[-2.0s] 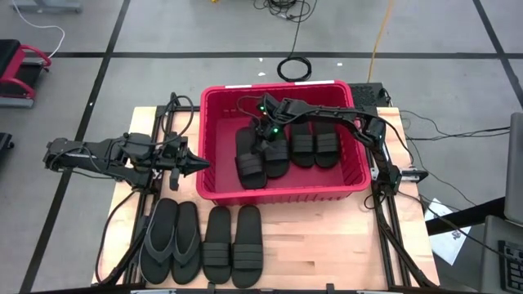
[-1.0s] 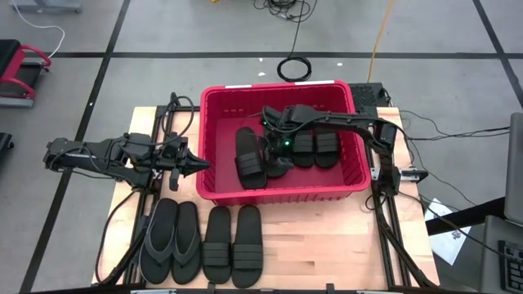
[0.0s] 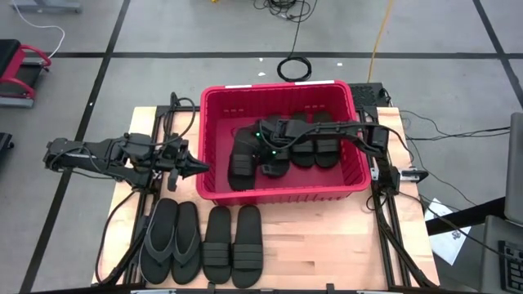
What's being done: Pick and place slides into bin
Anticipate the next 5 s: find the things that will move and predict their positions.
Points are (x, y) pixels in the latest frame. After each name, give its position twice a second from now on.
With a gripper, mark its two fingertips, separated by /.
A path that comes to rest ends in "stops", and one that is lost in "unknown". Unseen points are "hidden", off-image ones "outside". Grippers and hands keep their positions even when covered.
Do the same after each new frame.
black slide sandal: (243, 159) (243, 159) (243, 159) (243, 159) (244, 159) (251, 152) (251, 151) (249, 154) stops
robot's right gripper: (254, 164)/(254, 164) (250, 157)/(250, 157) (248, 149)/(248, 141) (246, 160)/(245, 153) (248, 161)/(248, 160) (255, 153)/(255, 153) (255, 155)/(255, 155) (251, 155)/(250, 151) (251, 153)/(250, 147) (240, 143)/(240, 140) (229, 155)/(229, 155)

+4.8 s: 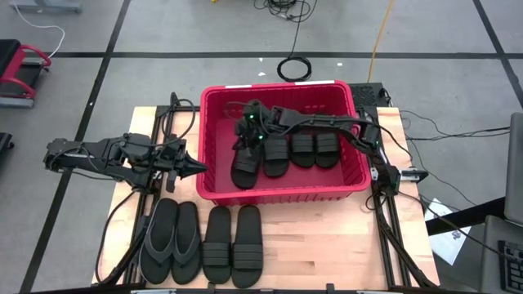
robot's left gripper: (207, 168)/(207, 169) (207, 170)/(206, 170) (207, 170)/(206, 171) (207, 170)/(206, 171) (207, 169)/(207, 170) (199, 164)/(199, 166) (183, 138)/(182, 139) (221, 127)/(221, 127) (246, 127)/(248, 133) (247, 138)/(248, 148) (245, 142)/(244, 152)
robot's right gripper: (232, 148)/(232, 148) (235, 167)/(235, 167) (248, 164)/(248, 164) (250, 160)/(250, 160) (254, 125)/(254, 125) (289, 125)/(289, 125) (309, 140)/(309, 140) (324, 144)/(324, 144) (329, 152)/(329, 152) (328, 145)/(328, 145) (328, 143)/(328, 143)

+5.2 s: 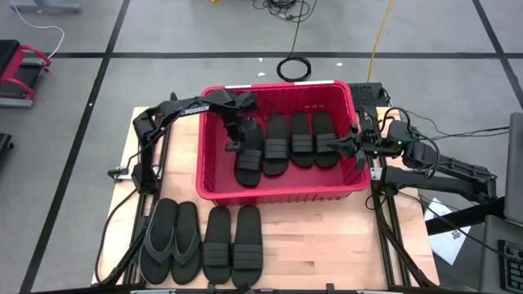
robot's left gripper: (243, 145)/(242, 154) (244, 153)/(243, 158) (243, 151)/(243, 151) (244, 147)/(244, 147) (244, 145)/(245, 148) (241, 144)/(243, 151) (249, 131)/(249, 141) (272, 123)/(271, 133) (270, 139)/(270, 148) (271, 146)/(271, 148) (271, 145)/(271, 145)

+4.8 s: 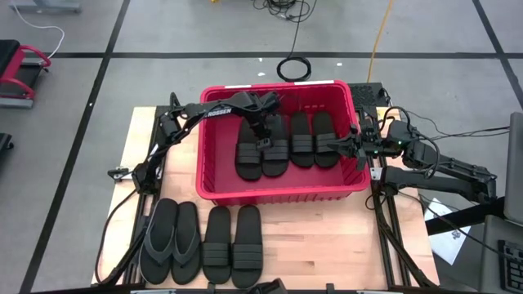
robot's left gripper: (271, 146)/(271, 147) (270, 144)/(270, 145) (271, 135)/(271, 143) (279, 122)/(277, 136) (257, 142)/(257, 143) (265, 170)/(265, 170) (224, 189)/(224, 189) (224, 174)/(224, 174) (219, 158)/(219, 158) (207, 158)/(207, 159) (206, 155)/(206, 156)
robot's right gripper: (328, 143)/(328, 143) (328, 143)/(328, 143) (328, 144)/(328, 144) (328, 144)/(328, 144) (329, 148)/(329, 148) (334, 147)/(334, 147) (333, 143)/(333, 143) (338, 143)/(338, 143) (308, 166)/(308, 166) (269, 206)/(266, 196) (257, 244)/(252, 230)

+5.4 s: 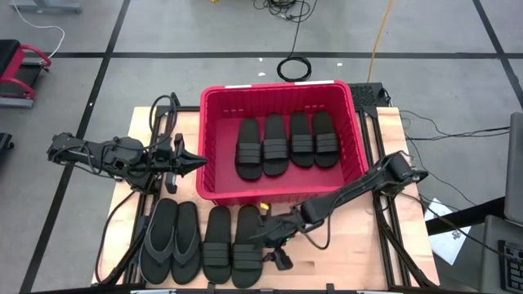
black slide sandal: (248, 247) (248, 247) (248, 247) (247, 247) (249, 246) (254, 250) (267, 230) (284, 190) (301, 151) (312, 140) (320, 149)
robot's left gripper: (207, 160)/(207, 162) (207, 162)/(206, 164) (207, 162)/(206, 164) (207, 166)/(206, 167) (207, 167)/(206, 168) (207, 167)/(206, 168) (207, 167)/(206, 168) (207, 163)/(207, 164) (206, 146)/(206, 147) (212, 134)/(212, 135) (220, 133)/(221, 134)
robot's right gripper: (260, 262)/(255, 250) (255, 251)/(254, 240) (258, 254)/(256, 243) (251, 254)/(250, 243) (254, 262)/(252, 254) (258, 268)/(258, 268) (267, 262)/(266, 262) (294, 228)/(294, 228) (314, 168)/(313, 167) (310, 165)/(309, 165) (325, 164)/(325, 164)

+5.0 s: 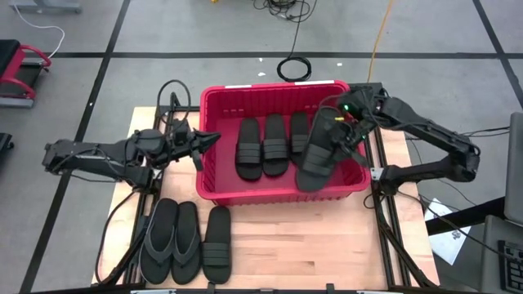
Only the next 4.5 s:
black slide sandal: (320, 149) (322, 131) (325, 119) (327, 135) (328, 143) (327, 142) (326, 141) stops
robot's left gripper: (220, 133)/(221, 134) (222, 126)/(223, 127) (219, 117)/(220, 117) (219, 114)/(219, 115) (220, 116)/(220, 117) stops
robot's right gripper: (325, 164)/(325, 164) (327, 129)/(327, 129) (328, 134)/(328, 133) (332, 147)/(332, 147) (334, 156)/(334, 156) (332, 151)/(332, 151) (329, 145)/(328, 142) (329, 145)/(328, 139) (330, 144)/(328, 135) (330, 139)/(329, 129)

